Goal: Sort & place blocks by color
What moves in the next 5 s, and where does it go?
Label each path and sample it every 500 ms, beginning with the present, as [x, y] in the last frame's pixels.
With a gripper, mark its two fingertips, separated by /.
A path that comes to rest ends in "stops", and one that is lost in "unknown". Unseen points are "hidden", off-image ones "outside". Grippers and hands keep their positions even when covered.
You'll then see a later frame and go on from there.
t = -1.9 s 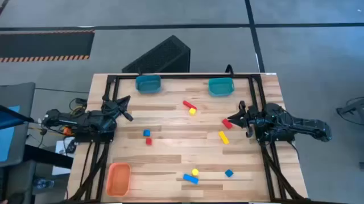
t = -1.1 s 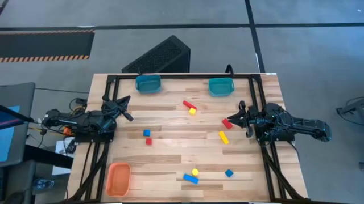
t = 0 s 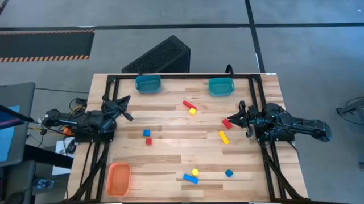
robot's left gripper: [130, 96]/[130, 96] [131, 97]/[131, 97] [131, 97]/[131, 97] [126, 91]/[126, 91] [125, 85]/[125, 85] [136, 89]/[137, 89] [139, 87]/[141, 89] [145, 91]/[146, 92] [146, 93]/[147, 95] [147, 95]/[149, 97] [163, 96]/[165, 102]
robot's right gripper: [229, 121]/[228, 119] [229, 121]/[228, 119] [229, 121]/[228, 119] [232, 117]/[232, 113] [232, 115]/[231, 112] [234, 94]/[235, 92] [236, 86]/[238, 85] [238, 65]/[240, 64] [225, 72]/[228, 71] [214, 80]/[217, 78] [206, 94]/[210, 90]

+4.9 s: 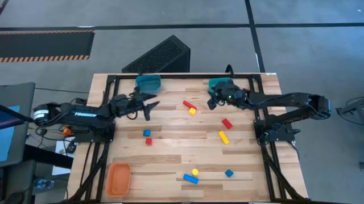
robot's left gripper: [158, 96]/[161, 101] [176, 93]/[178, 98] [185, 97]/[184, 102] [185, 99]/[183, 104] [185, 99]/[184, 104] [189, 98]/[187, 104] [185, 100]/[183, 105] [187, 100]/[186, 102] [189, 100]/[187, 103] [187, 100]/[185, 104] [184, 100]/[182, 103]
robot's right gripper: [207, 92]/[211, 89] [215, 97]/[220, 93] [217, 104]/[223, 100] [218, 99]/[223, 95] [212, 102]/[217, 97] [207, 112]/[211, 107] [206, 107]/[210, 102] [205, 109]/[210, 105] [202, 110]/[204, 108] [197, 108]/[197, 108] [192, 108]/[192, 108]

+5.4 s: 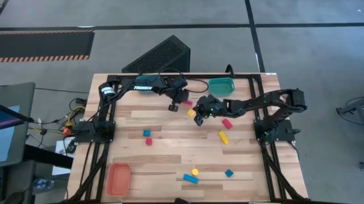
long red block: [185, 101] [183, 101] [173, 97] [151, 77] [151, 86] stops
robot's left gripper: [183, 100]/[183, 101] [180, 101]/[179, 101] [171, 97]/[171, 98] [147, 79]/[148, 80] [147, 83]/[150, 87] [158, 90]/[161, 94] [158, 89]/[161, 94] [167, 96]/[169, 102] [177, 110]/[178, 116] [192, 117]/[192, 123] [193, 116]/[193, 122]
robot's right gripper: [193, 109]/[193, 109] [194, 111]/[195, 111] [195, 113]/[195, 112] [192, 111]/[192, 111] [189, 116]/[190, 115] [198, 119]/[198, 119] [199, 125]/[200, 123] [205, 132]/[206, 131] [220, 132]/[222, 131] [227, 124]/[234, 120] [224, 126]/[231, 122]

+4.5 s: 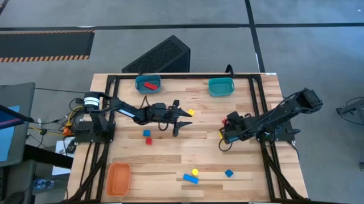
red rectangular block: [227, 124] [225, 123] [223, 123] [218, 123] [210, 122] [201, 121] [193, 115] [184, 108] [176, 100] [154, 84] [150, 84]
robot's left gripper: [192, 117]/[192, 123] [193, 116]/[193, 122] [194, 113]/[195, 120] [181, 108]/[182, 114] [176, 114]/[178, 119] [184, 113]/[186, 120] [189, 116]/[189, 125] [188, 121]/[188, 122] [175, 99]/[175, 100] [152, 84]/[153, 85] [149, 84]/[151, 86]
robot's right gripper: [227, 124]/[234, 120] [224, 126]/[231, 122] [220, 124]/[227, 120] [219, 124]/[226, 120] [218, 125]/[222, 123] [204, 122]/[207, 119] [188, 123]/[189, 119] [187, 124]/[188, 120] [192, 118]/[198, 112] [195, 118]/[202, 112] [184, 128]/[189, 120]

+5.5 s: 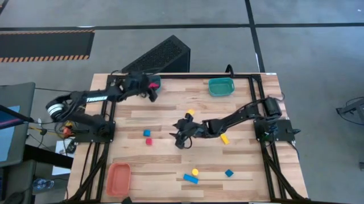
red cube: [148, 142] [147, 143] [146, 144] [146, 144] [147, 146] [147, 146] [146, 146] [146, 146] [146, 149] [151, 148] [168, 125]
robot's left gripper: [156, 81]/[160, 86] [155, 85]/[157, 91] [148, 85]/[150, 92] [144, 83]/[148, 89] [144, 83]/[148, 89] [142, 80]/[146, 86] [142, 80]/[146, 86] [142, 80]/[146, 86] [140, 81]/[144, 87] [139, 80]/[144, 86] [147, 89]/[150, 95]
robot's right gripper: [169, 133]/[173, 125] [153, 139]/[156, 131] [148, 145]/[150, 136] [146, 148]/[146, 139] [148, 149]/[148, 141] [150, 148]/[150, 142] [147, 152]/[146, 141] [145, 152]/[141, 141] [144, 156]/[141, 146] [150, 150]/[149, 146] [169, 129]/[169, 125]

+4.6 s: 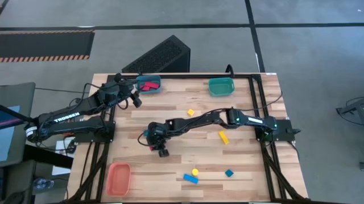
red cube: [152, 147] [171, 119] [175, 111] [175, 108] [175, 104] [166, 97] [157, 89] [148, 81] stops
robot's left gripper: [139, 80]/[144, 86] [151, 91]/[153, 97] [173, 100]/[174, 105] [177, 106]/[178, 111] [176, 102]/[177, 104] [150, 83]/[153, 84] [143, 80]/[147, 82] [154, 86]/[158, 90] [158, 96]/[161, 101] [159, 101]/[163, 106] [164, 99]/[167, 106]
robot's right gripper: [155, 149]/[153, 146] [170, 122]/[171, 118] [173, 111]/[174, 107] [173, 111]/[174, 107] [173, 107]/[176, 100] [176, 100]/[183, 89] [174, 100]/[182, 91] [176, 102]/[183, 93] [173, 118]/[177, 107] [167, 130]/[168, 119] [184, 128]/[189, 118]

